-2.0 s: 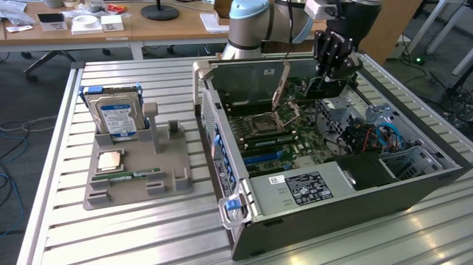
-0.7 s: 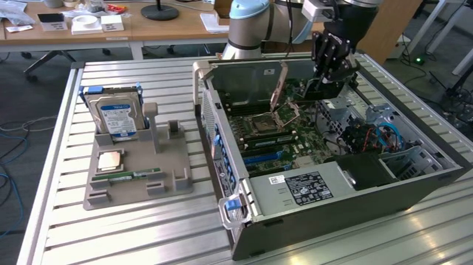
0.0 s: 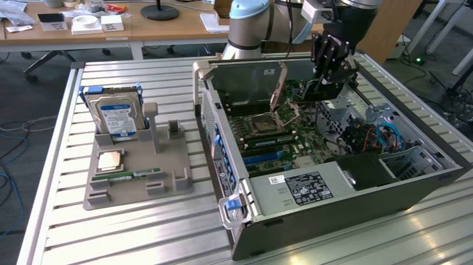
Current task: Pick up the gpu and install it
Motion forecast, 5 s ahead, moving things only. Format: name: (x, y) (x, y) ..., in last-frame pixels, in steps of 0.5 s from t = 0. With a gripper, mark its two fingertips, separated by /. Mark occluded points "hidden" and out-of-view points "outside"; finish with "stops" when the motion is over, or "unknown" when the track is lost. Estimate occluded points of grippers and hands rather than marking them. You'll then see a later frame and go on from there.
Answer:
black graphics card with metal bracket: (307, 88) (307, 89) (306, 89) (305, 89) (304, 90) (303, 90) (302, 90) (301, 90) (300, 90) stops
black two-finger gripper: (320, 89)/(319, 85) (320, 90)/(318, 85) (319, 90)/(317, 85) (318, 90)/(316, 85) (317, 90)/(315, 85) (316, 90)/(314, 85) (315, 90)/(314, 86) (315, 90)/(313, 86) (314, 91)/(312, 86) stops

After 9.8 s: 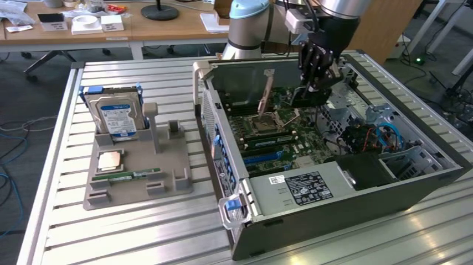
black graphics card with metal bracket: (293, 96) (292, 97) (291, 98) (290, 99) (290, 100) (289, 101) (288, 102) (288, 103) stops
black two-finger gripper: (307, 96)/(305, 92) (306, 98)/(304, 93) (305, 99)/(304, 94) (305, 100)/(303, 95) (305, 101)/(303, 96) (304, 102)/(302, 97) (303, 103)/(302, 98) (303, 104)/(301, 100) stops

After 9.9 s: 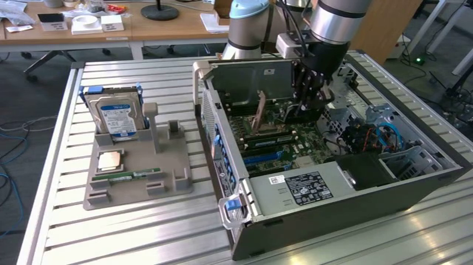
black graphics card with metal bracket: (285, 113) (284, 115) (283, 116) (282, 117) (279, 117) (279, 120) (279, 121) (279, 122) stops
black two-finger gripper: (299, 113)/(298, 109) (298, 115)/(297, 111) (298, 116)/(296, 112) (297, 117)/(295, 112) (295, 117)/(293, 113) (295, 120)/(293, 115) (295, 121)/(293, 117) (295, 122)/(293, 118) stops

